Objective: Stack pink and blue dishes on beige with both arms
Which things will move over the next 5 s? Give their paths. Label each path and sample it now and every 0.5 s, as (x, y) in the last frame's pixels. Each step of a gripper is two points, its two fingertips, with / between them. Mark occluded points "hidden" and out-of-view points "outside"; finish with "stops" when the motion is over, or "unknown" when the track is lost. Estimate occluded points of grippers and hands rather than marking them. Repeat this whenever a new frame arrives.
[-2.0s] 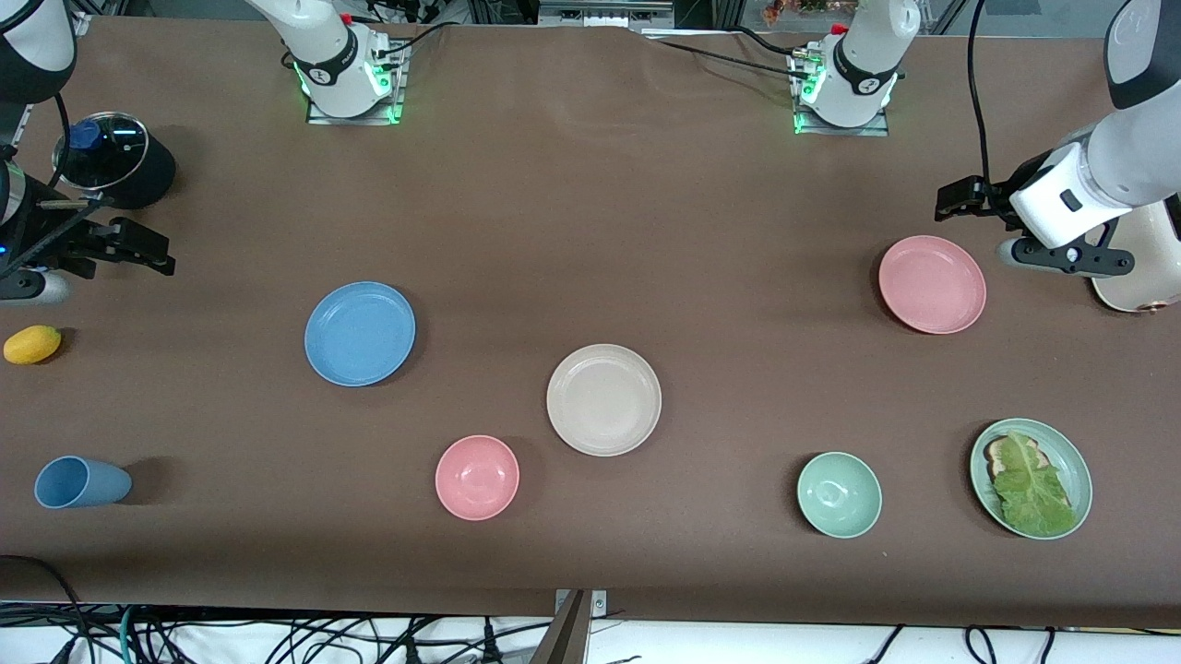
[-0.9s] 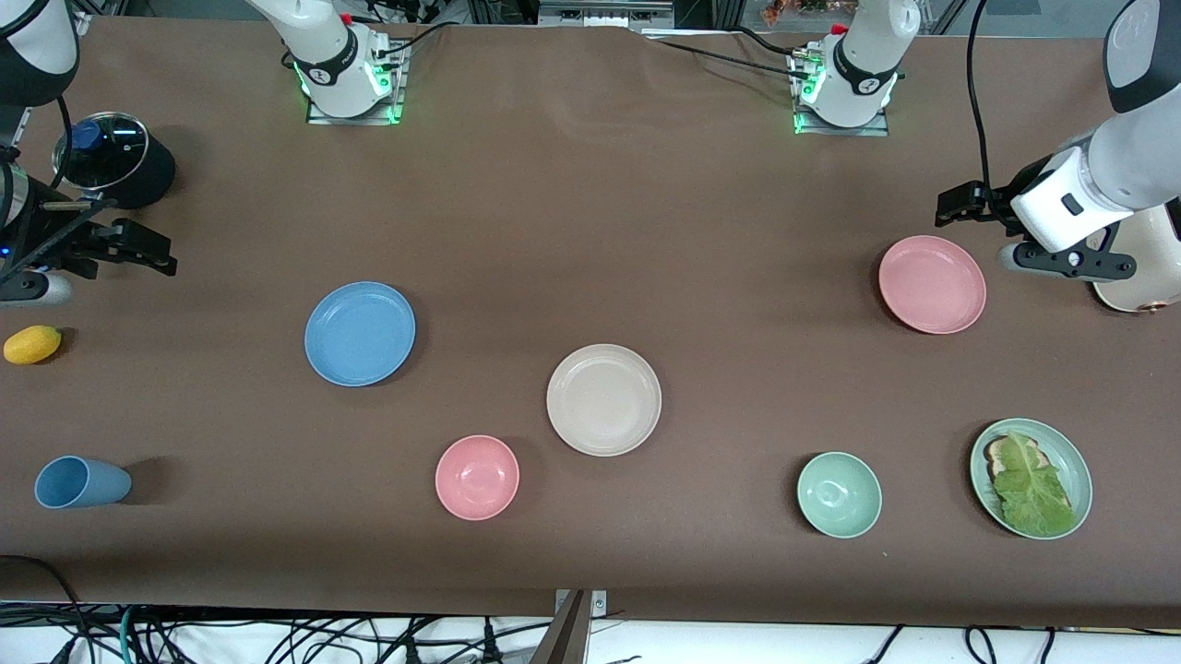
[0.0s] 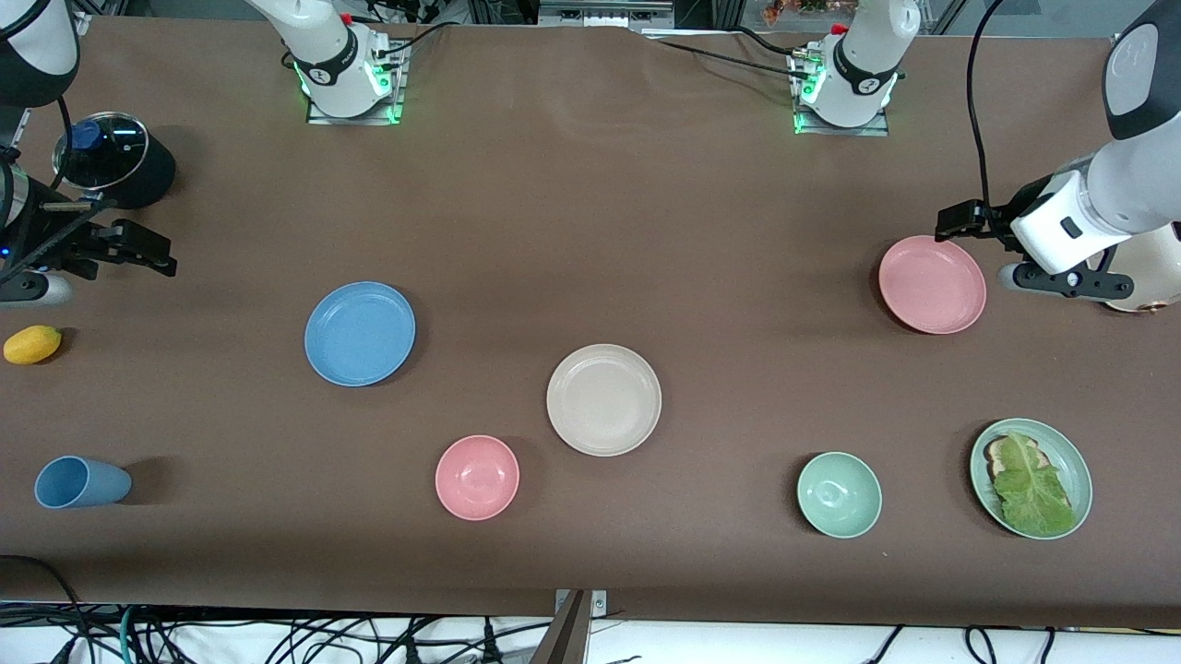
robot's left gripper: (939, 234)/(1003, 243) (947, 247)/(1009, 254) (992, 271)/(1046, 283) (987, 288)/(1028, 304) (981, 285)/(1013, 303) (977, 283)/(1005, 301) (976, 282)/(1003, 300) (964, 275)/(991, 292) (961, 274)/(981, 286) (968, 281)/(969, 282) (977, 285)/(979, 286)
robot's right gripper: (99, 273)/(171, 270) (98, 273)/(170, 270) (98, 273)/(170, 270) (98, 273)/(170, 271) (98, 273)/(170, 271) (98, 273)/(170, 271) (98, 273)/(169, 271) (100, 277)/(171, 275) (140, 301)/(206, 298) (198, 317)/(256, 314) (244, 315)/(295, 313)

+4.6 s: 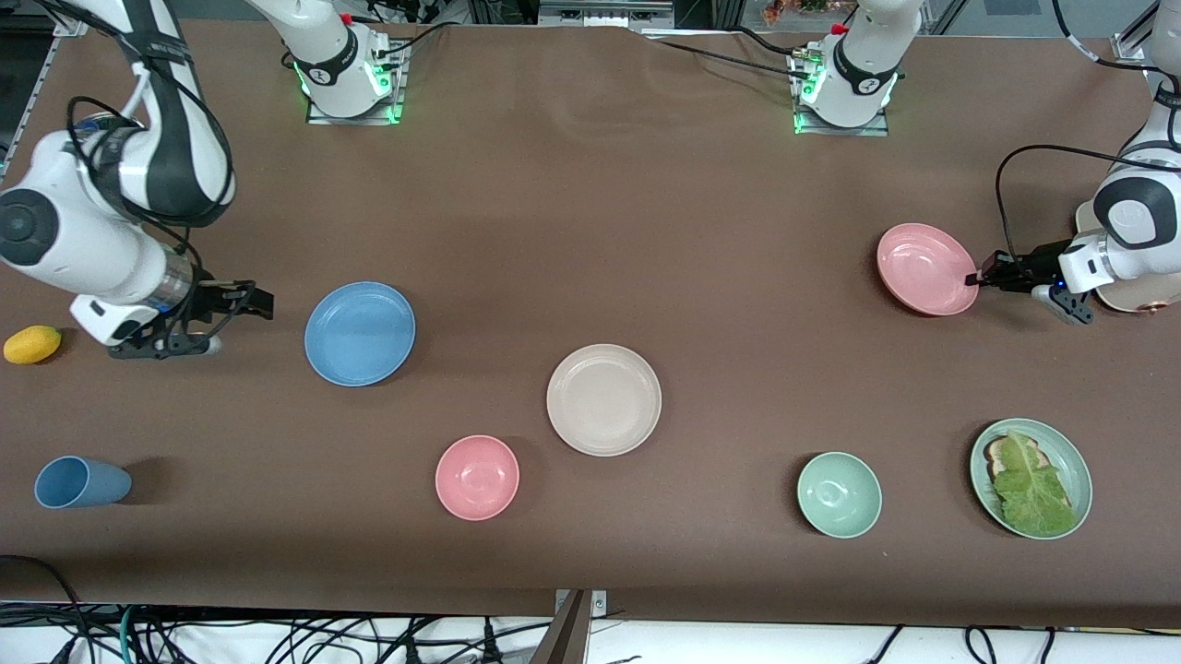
pink plate: (926, 269) (925, 282) (923, 295) (820, 329) (729, 357) (658, 376) (616, 387) (605, 393) stops
blue plate: (360, 334) (360, 334) (360, 334) (360, 334) (361, 334) (361, 335) (357, 341) (352, 348) (382, 356) (463, 366) (544, 375)
robot's left gripper: (968, 281)/(969, 282) (987, 288)/(989, 289) (968, 309)/(970, 310) (867, 332)/(869, 333) (781, 351)/(784, 351) (703, 357)/(705, 356) (658, 364)/(660, 363) (654, 370)/(657, 369) (648, 380)/(672, 372) (671, 370)/(705, 359) (769, 333)/(809, 328)
robot's right gripper: (210, 317)/(266, 314) (252, 314)/(302, 312) (275, 332)/(322, 329) (296, 337)/(323, 335) (308, 337)/(315, 337) (309, 338)/(313, 338) (299, 343)/(302, 343) (288, 349)/(290, 348) (304, 356)/(307, 356) (372, 350)/(376, 350) (479, 357)/(481, 357)

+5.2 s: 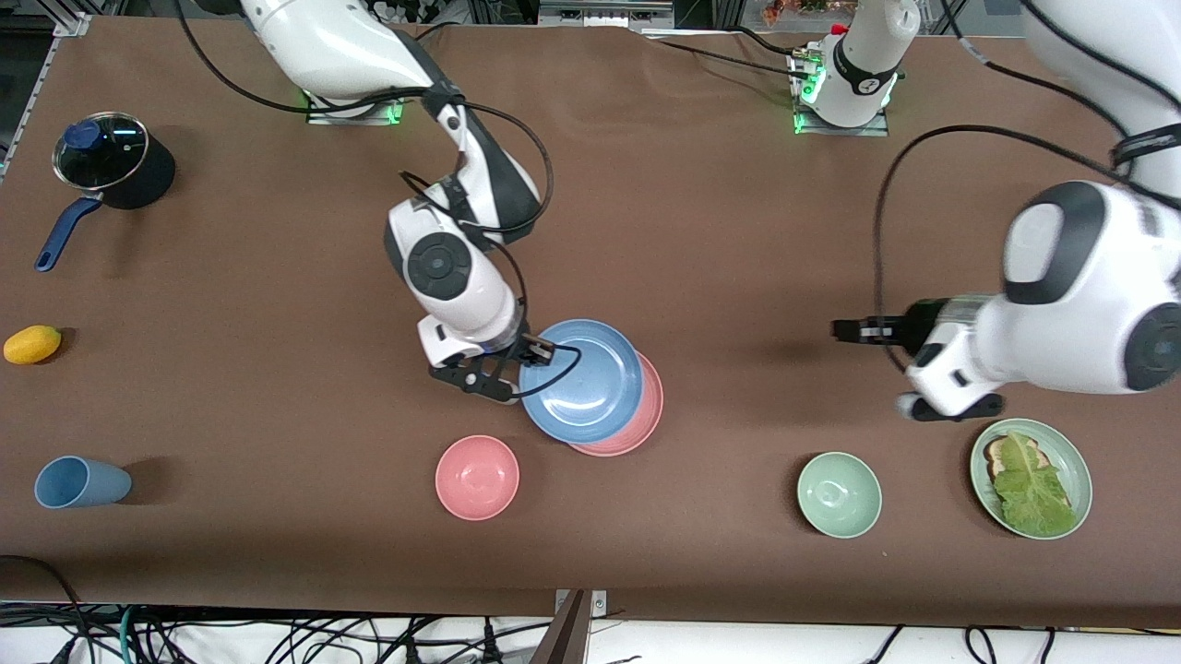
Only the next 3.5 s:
blue plate: (581, 380) (608, 388) (602, 396) stops
robot's left gripper: (832, 326)/(873, 325) (931, 305)/(976, 307) (995, 264)/(1065, 266) (991, 218)/(1061, 220) (982, 203)/(1051, 206) (968, 209)/(1035, 213) stops
robot's right gripper: (522, 360)/(525, 361) (559, 364)/(562, 365) (549, 369)/(557, 372) (508, 364)/(551, 380) (371, 340)/(433, 346) (221, 279)/(289, 278) (154, 201)/(229, 193) (152, 198)/(227, 191)

